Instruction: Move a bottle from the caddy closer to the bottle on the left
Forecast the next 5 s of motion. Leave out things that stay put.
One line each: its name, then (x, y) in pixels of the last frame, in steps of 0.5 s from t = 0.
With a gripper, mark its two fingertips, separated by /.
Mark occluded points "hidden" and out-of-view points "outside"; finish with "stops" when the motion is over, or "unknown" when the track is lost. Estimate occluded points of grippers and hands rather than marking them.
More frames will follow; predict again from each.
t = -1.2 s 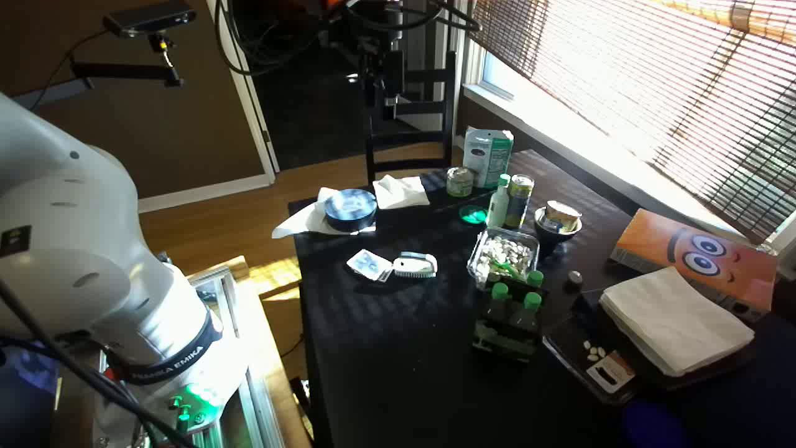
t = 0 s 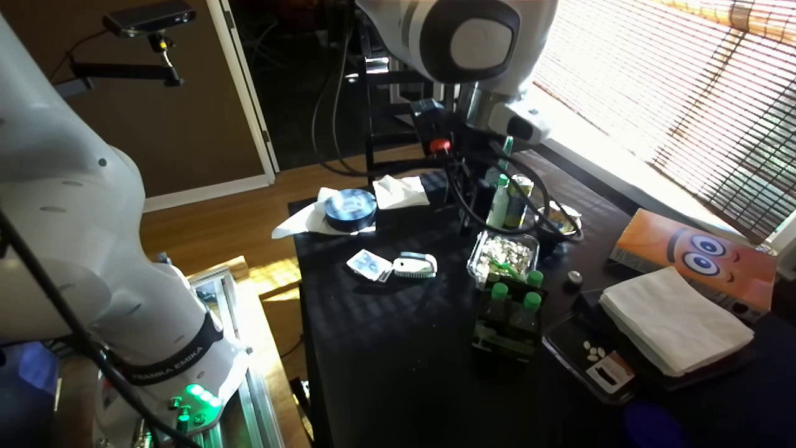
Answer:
gripper: (465, 235)/(452, 206) (457, 259)/(441, 217) (483, 247)/(461, 207) (511, 237)/(472, 205) (486, 270)/(443, 243) (497, 279)/(451, 255) (510, 296)/(466, 277) (514, 297)/(482, 284) (506, 303)/(484, 293) (508, 301)/(493, 295) (513, 293)/(498, 287)

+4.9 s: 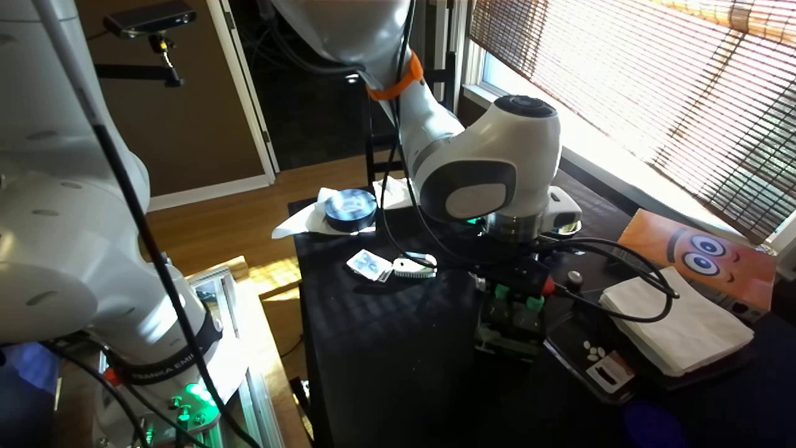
small bottle with green cap: (496, 319) (516, 273) (529, 224) (511, 187) (473, 171) (464, 166) (478, 178) (486, 192) (493, 200) (495, 206) (504, 210)
gripper: (510, 300)/(495, 294) (535, 253)/(518, 247) (562, 202)/(544, 197) (527, 152)/(511, 149) (487, 147)/(473, 144) (480, 144)/(467, 142) (487, 156)/(475, 157) (495, 170)/(483, 172) (500, 180)/(489, 182) (503, 188)/(493, 188) (516, 191)/(506, 192)

